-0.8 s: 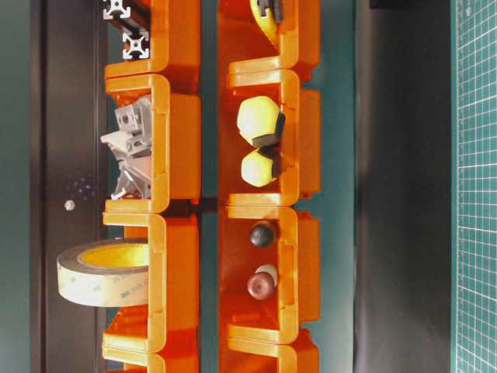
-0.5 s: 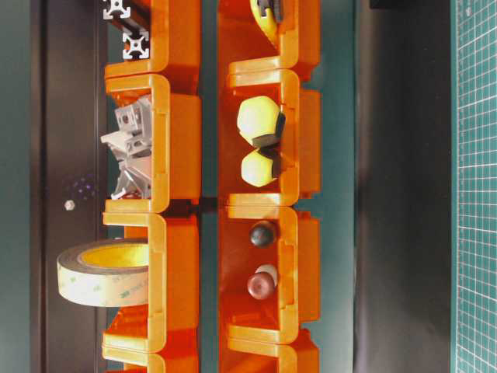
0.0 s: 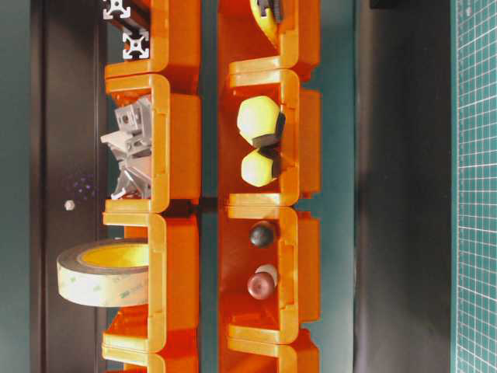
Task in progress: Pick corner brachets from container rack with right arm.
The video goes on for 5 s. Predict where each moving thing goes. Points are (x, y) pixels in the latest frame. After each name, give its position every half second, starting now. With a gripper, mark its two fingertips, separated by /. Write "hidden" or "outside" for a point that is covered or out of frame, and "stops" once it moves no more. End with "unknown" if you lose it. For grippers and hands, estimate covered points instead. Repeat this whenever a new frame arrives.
silver corner bracket: (138, 181) (138, 181) (138, 181) (138, 181) (138, 181) (138, 181) (138, 181) (137, 180) (137, 179) (134, 178) (115, 176)
silver corner bracket: (125, 185) (125, 185) (125, 185) (125, 185) (125, 185) (125, 185) (125, 186) (124, 187) (123, 189) (120, 190) (113, 192)
black robot gripper: outside outside outside (36, 149)/(33, 149) (54, 159)/(51, 159) (86, 177)/(83, 176) (110, 186)/(107, 184) (122, 181)/(117, 179) (134, 176)/(128, 174) (130, 176)/(127, 175) (114, 182)/(111, 179)

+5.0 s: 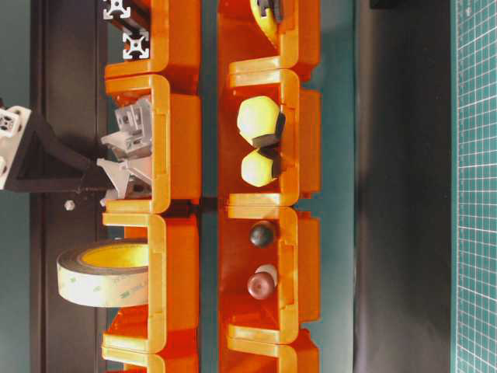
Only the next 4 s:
silver corner bracket: (115, 176) (56, 162) (19, 152) hidden hidden (370, 53) (420, 106) (477, 157) hidden
silver corner bracket: (113, 192) (55, 181) (18, 174) hidden hidden (339, 95) (387, 141) (437, 185) hidden
black robot gripper: (114, 182)/(111, 180) (52, 169)/(50, 168) (13, 162)/(11, 160) outside outside (358, 67)/(351, 68) (410, 114)/(403, 115) (466, 162)/(453, 161) (485, 162)/(446, 164)

